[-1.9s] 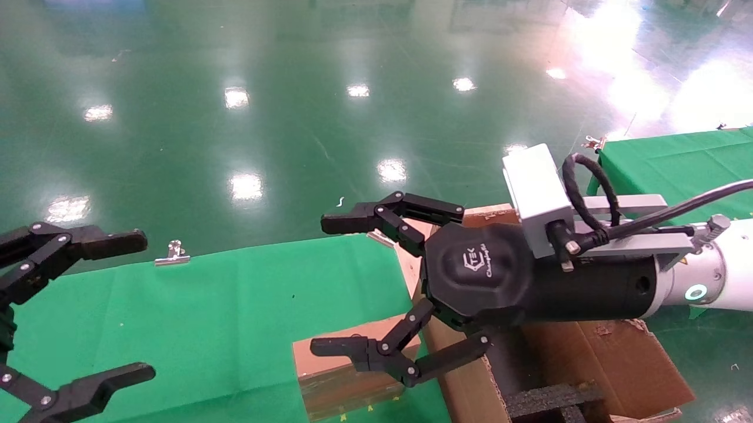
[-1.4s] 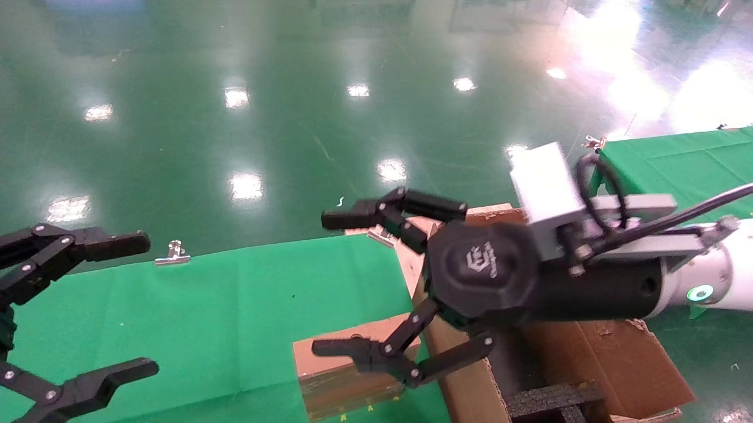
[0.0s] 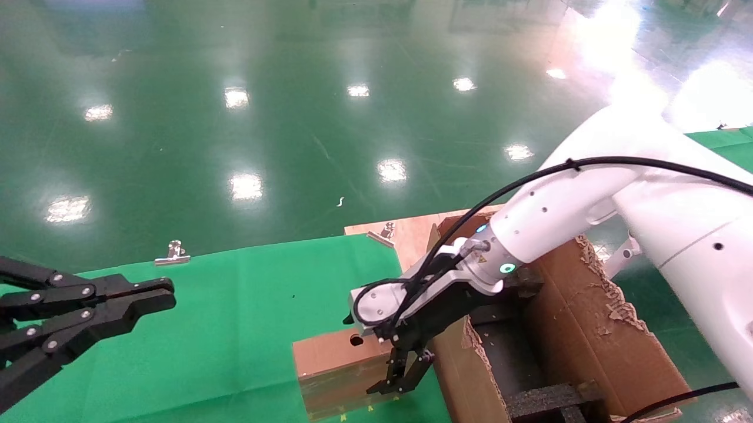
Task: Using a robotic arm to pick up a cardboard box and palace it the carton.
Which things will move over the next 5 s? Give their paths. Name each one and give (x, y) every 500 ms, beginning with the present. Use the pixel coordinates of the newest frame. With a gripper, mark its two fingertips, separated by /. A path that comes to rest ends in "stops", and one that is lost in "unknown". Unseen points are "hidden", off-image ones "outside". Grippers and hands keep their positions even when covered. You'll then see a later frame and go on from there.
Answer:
small brown cardboard box: (355, 367) (355, 367) (356, 368) (367, 347) (392, 287) (417, 227) (473, 226) (549, 264) (594, 284) (601, 284) (610, 284)
robot's left gripper: (116, 309)/(115, 294) (116, 305)/(115, 297) (115, 320)/(111, 284) (104, 348)/(98, 265) (92, 367)/(84, 255) stops
robot's right gripper: (369, 379)/(351, 325) (373, 376)/(353, 324) (369, 374)/(352, 330) (363, 364)/(354, 340) (365, 282)/(360, 269) (400, 196)/(398, 183) (503, 199)/(503, 186) (596, 247)/(597, 235) (609, 266)/(609, 255) (612, 265)/(614, 255) (620, 263)/(626, 257)

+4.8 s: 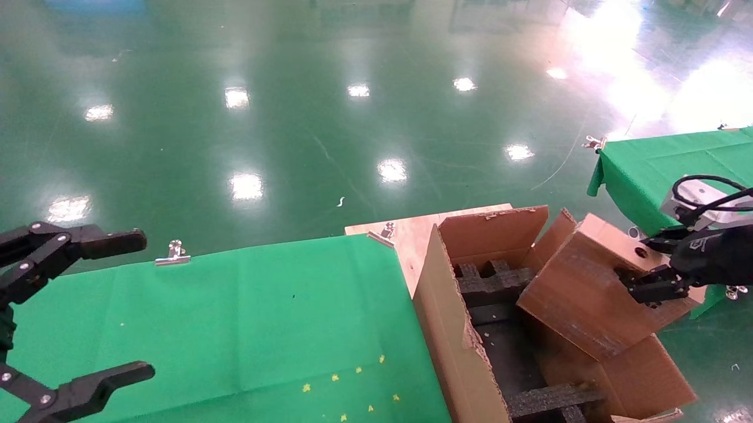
small brown cardboard box: (608, 286) (609, 286) (602, 293) (593, 302) (584, 314) (577, 324) (571, 330) (565, 337) (557, 341) (550, 342) (547, 344)
robot's right gripper: (620, 263)/(624, 256) (615, 266)/(623, 262) (605, 270)/(613, 268) (596, 281)/(604, 279) (585, 298)/(592, 296) (572, 314)/(579, 312) (563, 329)/(570, 327) (557, 336)/(563, 334) (555, 335)/(562, 333) (550, 320)/(567, 315) (531, 252)/(563, 243)

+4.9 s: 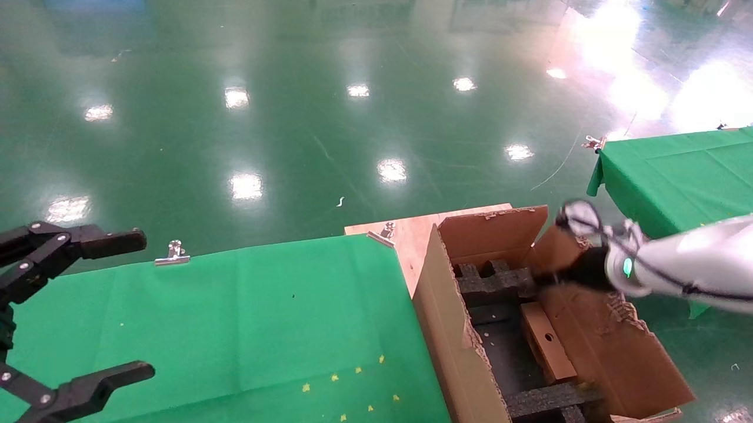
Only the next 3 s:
robot's right gripper: (536, 272)/(565, 263) (518, 174)/(558, 163) (512, 156)/(554, 144) (468, 196)/(505, 182) (406, 242)/(436, 219) (351, 279)/(373, 238) (325, 313)/(334, 232)

